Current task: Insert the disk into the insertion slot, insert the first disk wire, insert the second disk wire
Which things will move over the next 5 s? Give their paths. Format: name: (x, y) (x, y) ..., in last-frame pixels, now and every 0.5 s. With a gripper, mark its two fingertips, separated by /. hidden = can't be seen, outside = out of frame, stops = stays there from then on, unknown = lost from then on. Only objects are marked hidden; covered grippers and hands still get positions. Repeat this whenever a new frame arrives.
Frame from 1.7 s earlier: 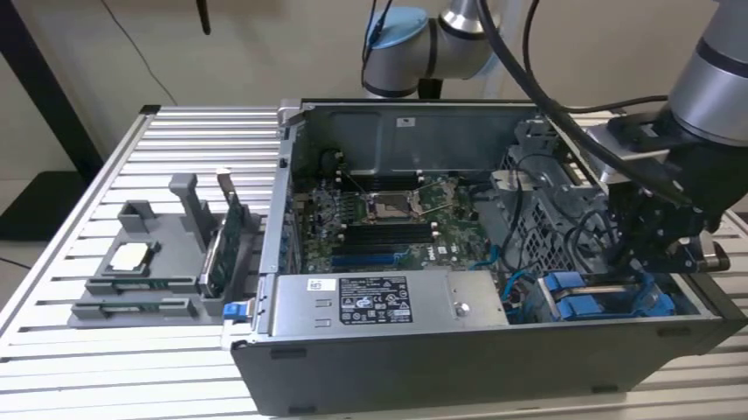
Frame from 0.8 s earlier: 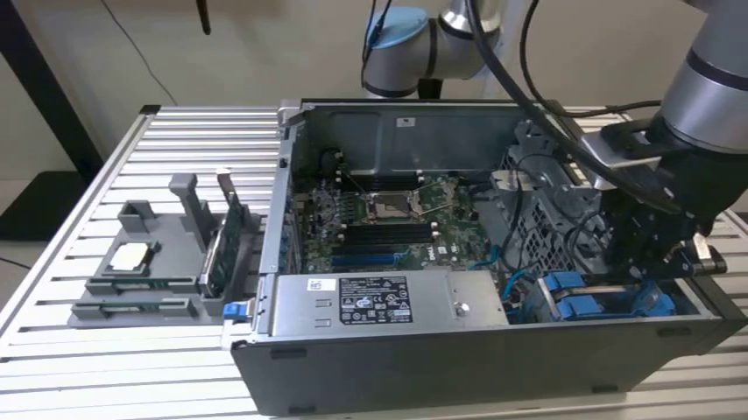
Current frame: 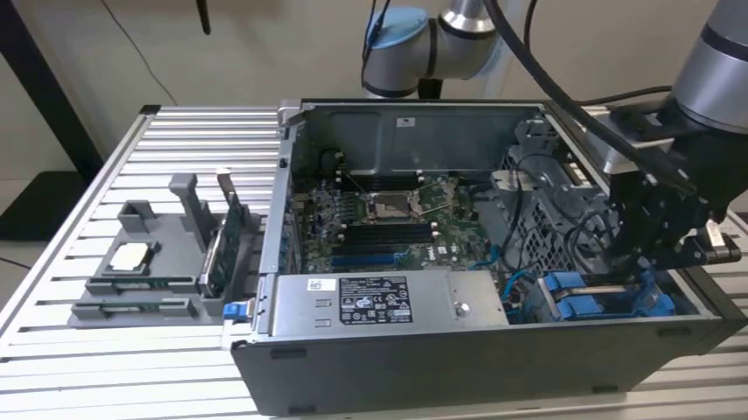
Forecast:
gripper: (619, 253)/(631, 271) (624, 246)/(636, 265) (628, 240)/(641, 259) (632, 236)/(645, 254) (633, 235)/(646, 253) (633, 235)/(646, 253) (634, 235)/(648, 253) (637, 235)/(650, 253) (640, 235)/(653, 253) stops

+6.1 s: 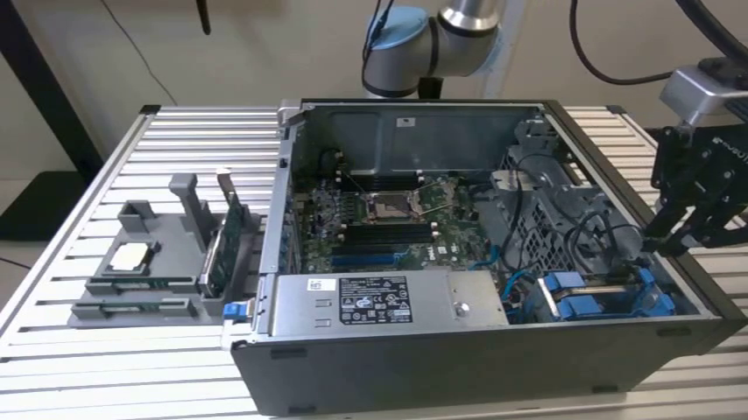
gripper: (654, 234)/(669, 252) (655, 234)/(669, 252) (656, 234)/(671, 252) (658, 233)/(672, 251) (654, 233)/(668, 251) (649, 234)/(662, 252) (646, 235)/(659, 253) (646, 235)/(659, 253) (648, 238)/(656, 250) stops

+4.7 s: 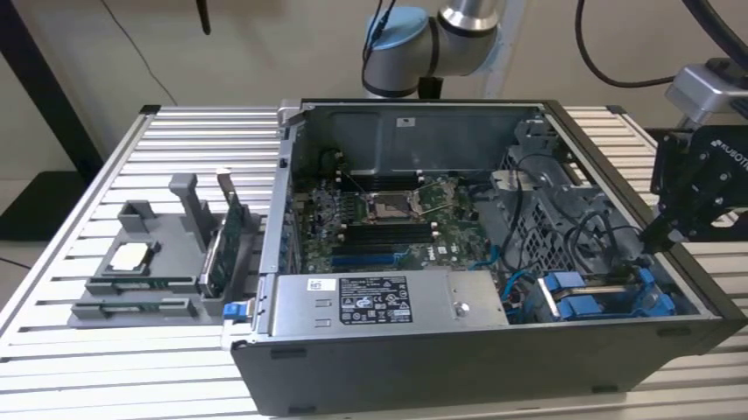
thin black disk data cable: (597, 234) (597, 234) (597, 234) (597, 233) (594, 230) (590, 227) (583, 224) (574, 222) (569, 221) stops
gripper: (651, 242)/(654, 246) (651, 242)/(654, 246) (651, 241)/(654, 246) (651, 241)/(654, 246) (648, 237)/(652, 242) (640, 233)/(643, 237) (631, 225)/(634, 230) (617, 222)/(620, 227) (605, 223)/(608, 227) stops

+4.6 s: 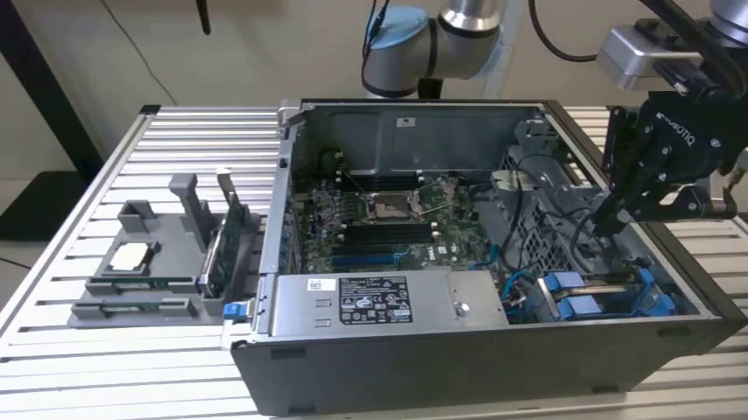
gripper: (603, 223)/(606, 227) (603, 223)/(606, 228) (603, 225)/(606, 229) (603, 228)/(606, 232) (603, 231)/(605, 235) (602, 231)/(605, 236) (602, 232)/(605, 237) (601, 236)/(604, 241) (600, 241)/(602, 246) (599, 246)/(601, 251) (599, 251)/(601, 256)

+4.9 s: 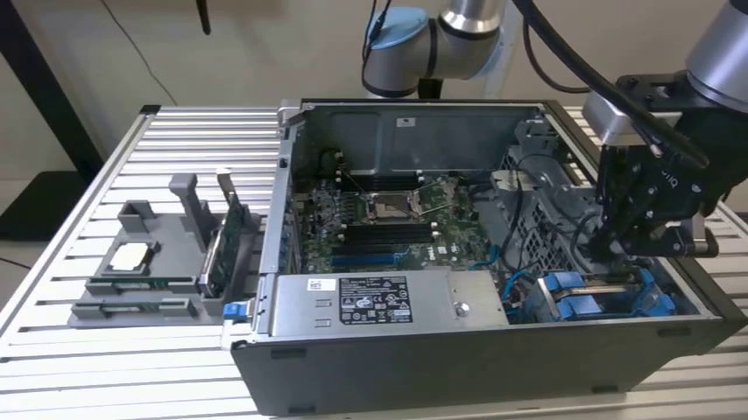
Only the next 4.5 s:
gripper: (599, 250)/(601, 255) (599, 251)/(601, 256) (599, 252)/(601, 257) (599, 255)/(601, 260) (599, 259)/(602, 263) (601, 261)/(603, 266) (604, 263)/(606, 268) (604, 264)/(606, 269) stops

